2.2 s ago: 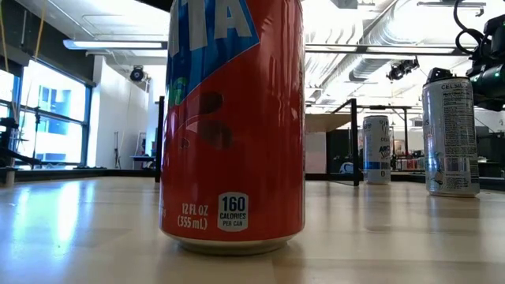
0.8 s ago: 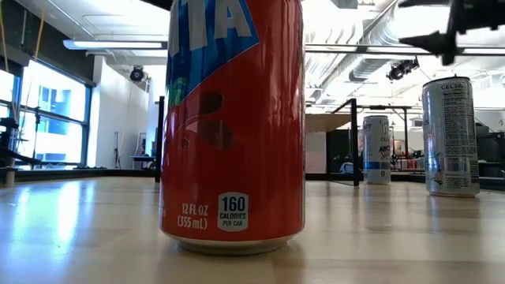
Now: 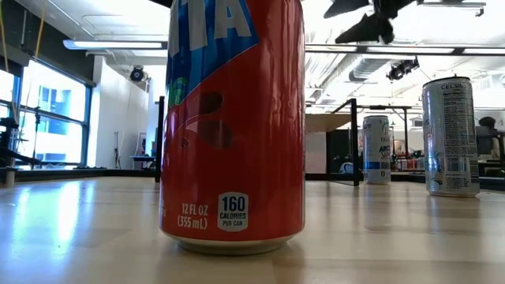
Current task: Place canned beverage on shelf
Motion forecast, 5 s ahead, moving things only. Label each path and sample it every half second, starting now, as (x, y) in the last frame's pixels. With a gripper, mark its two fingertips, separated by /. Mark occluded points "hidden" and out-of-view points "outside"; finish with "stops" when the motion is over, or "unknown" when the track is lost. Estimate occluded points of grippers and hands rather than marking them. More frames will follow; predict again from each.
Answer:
robot's left gripper: (182, 5)/outside outside outside stops
robot's right gripper: (325, 20)/(335, 41) (302, 38)/(327, 50) (278, 28)/(303, 46) (263, 36)/(284, 57) (266, 56)/(291, 72) (262, 64)/(287, 75) (259, 72)/(283, 80) (255, 72)/(277, 83) (249, 69)/(269, 81) stops

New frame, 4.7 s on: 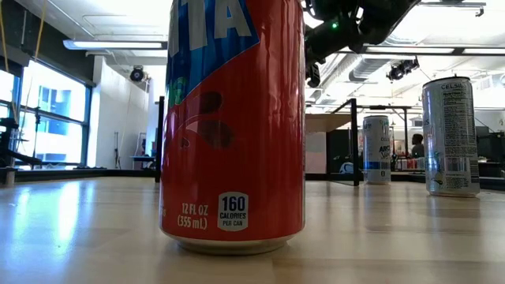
robot's left gripper: outside outside outside (158, 35)/(186, 40) (133, 102)/(140, 121) (123, 91)/(141, 101) (111, 102)/(127, 108) (103, 124)/(116, 145) (92, 141)/(103, 164) (92, 141)/(103, 164) (92, 146)/(103, 167)
robot's right gripper: (250, 70)/(270, 82) (252, 72)/(267, 81) (258, 75)/(269, 81) (267, 70)/(277, 76) (270, 29)/(278, 40) (284, 6)/(292, 16) (280, 19)/(289, 28) (278, 32)/(287, 39) (270, 49)/(280, 53) (255, 45)/(265, 50) (260, 47)/(272, 52)

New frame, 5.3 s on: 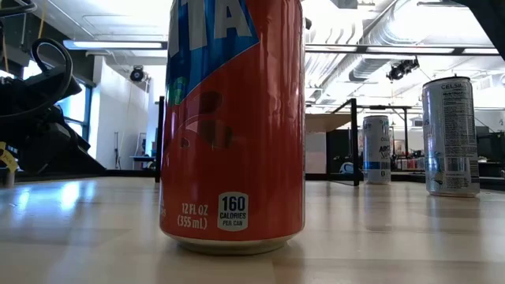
robot's right gripper: (250, 41)/(269, 49) (240, 51)/(268, 61) (240, 70)/(267, 77) (239, 72)/(265, 79) (249, 75)/(271, 79) (261, 77)/(282, 80) (263, 80)/(283, 85) (262, 79)/(283, 83) (260, 77)/(286, 81) (259, 75)/(289, 78) (264, 59)/(301, 67)

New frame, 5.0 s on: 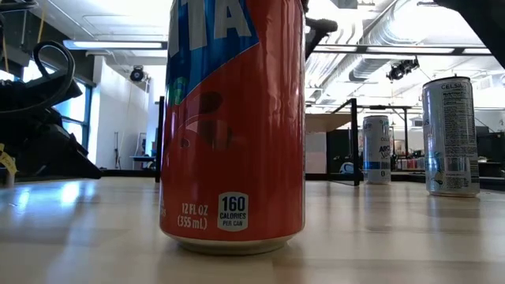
silver Celsius can: (451, 136) (451, 136) (451, 136) (448, 136) (438, 133) (427, 131) (392, 115) (352, 116) (325, 123) (314, 128) (309, 135)
robot's right gripper: (264, 59)/(301, 67) (297, 41)/(346, 50) (397, 65)/(465, 58) (413, 95)/(483, 90) (415, 109)/(471, 107) (412, 106)/(452, 107) (385, 88)/(421, 91) (330, 80)/(350, 87) (316, 88)/(317, 97) (316, 92)/(309, 99) (309, 107)/(302, 115)

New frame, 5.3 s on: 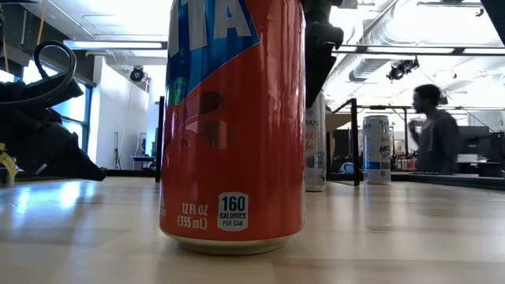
robot's right gripper: (306, 107)/(301, 116) (305, 106)/(304, 119) (304, 101)/(329, 113) (301, 83)/(349, 89) (285, 113)/(339, 119) (282, 118)/(334, 126) (277, 114)/(327, 122) (280, 122)/(329, 129) (287, 143)/(329, 149) (295, 143)/(324, 148) (278, 114)/(307, 117)

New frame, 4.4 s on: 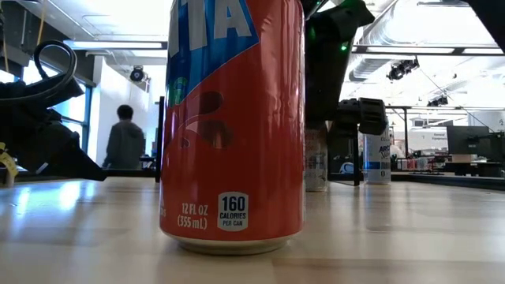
robot's right gripper: (295, 143)/(324, 148) (285, 125)/(315, 129) (250, 70)/(276, 75) (226, 58)/(251, 62) (203, 59)/(226, 65) (191, 63)/(211, 71) (184, 73)/(204, 80) (183, 74)/(203, 81) (180, 73)/(202, 81) (180, 74)/(202, 82) (177, 73)/(206, 82)

